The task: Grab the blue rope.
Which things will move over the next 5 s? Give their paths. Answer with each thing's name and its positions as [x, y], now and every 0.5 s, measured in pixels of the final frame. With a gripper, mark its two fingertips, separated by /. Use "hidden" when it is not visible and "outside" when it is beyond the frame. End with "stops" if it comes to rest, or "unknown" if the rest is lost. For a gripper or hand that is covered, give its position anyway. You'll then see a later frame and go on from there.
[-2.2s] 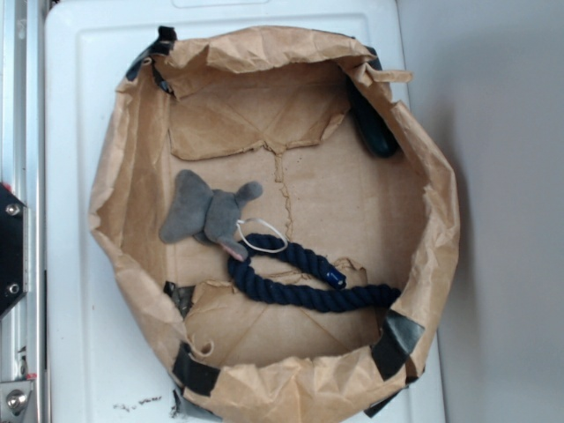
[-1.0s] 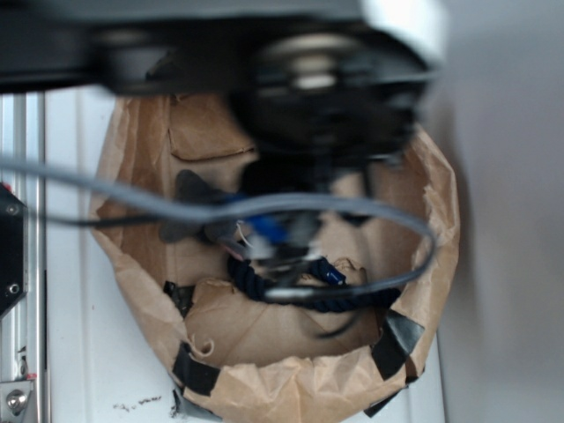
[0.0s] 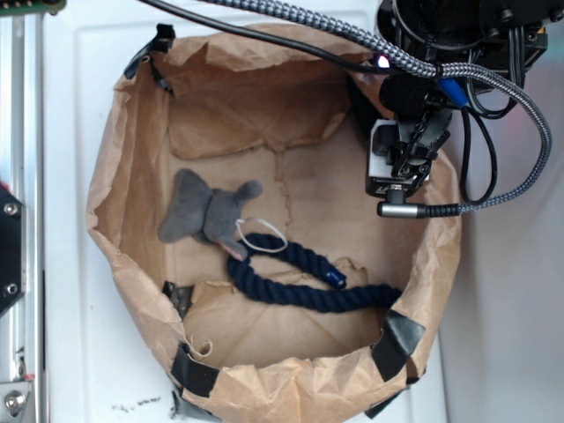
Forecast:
black robot gripper: [385, 99]/[434, 104] [381, 105]/[428, 116] [376, 110]/[423, 129] [352, 121]/[398, 144] [316, 136]/[360, 161] [316, 139]/[360, 165] [258, 187]/[301, 216] [240, 229]/[281, 261] [315, 205]/[357, 235] [378, 173]/[420, 202] [377, 187]/[416, 220]

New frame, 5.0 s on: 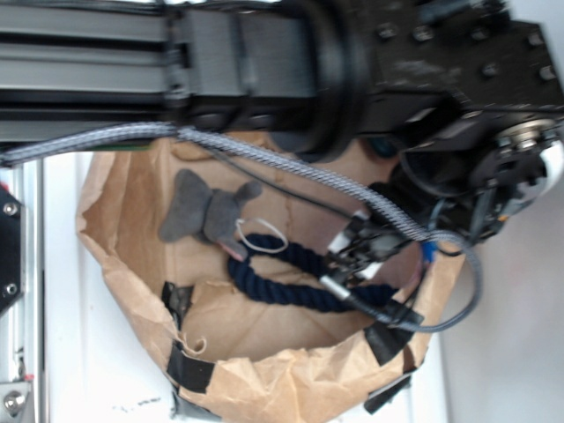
black robot gripper: [377, 187]/[416, 220] [380, 175]/[418, 209] [376, 171]/[414, 205] [340, 184]/[379, 219] [279, 204]/[317, 240] [221, 230]/[259, 265] [182, 249]/[220, 285] [181, 252]/[219, 287] [187, 250]/[225, 285] [216, 233]/[255, 267] [258, 214]/[296, 248]

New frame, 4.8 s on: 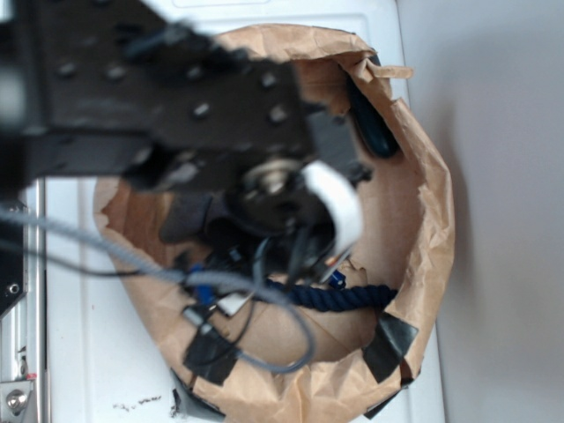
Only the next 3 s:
blue rope: [302, 279] [302, 279] [302, 279] [302, 279] [304, 278] [305, 276] [319, 197]
grey plush elephant: [209, 212] [209, 212] hidden [209, 212] [209, 212] hidden [216, 177]
black robot gripper: [243, 217]/[282, 251] [268, 217]/[305, 251] [244, 251]/[279, 283] [251, 269]/[280, 299] [253, 272]/[271, 292] [254, 267]/[266, 281] [284, 156]/[296, 168]

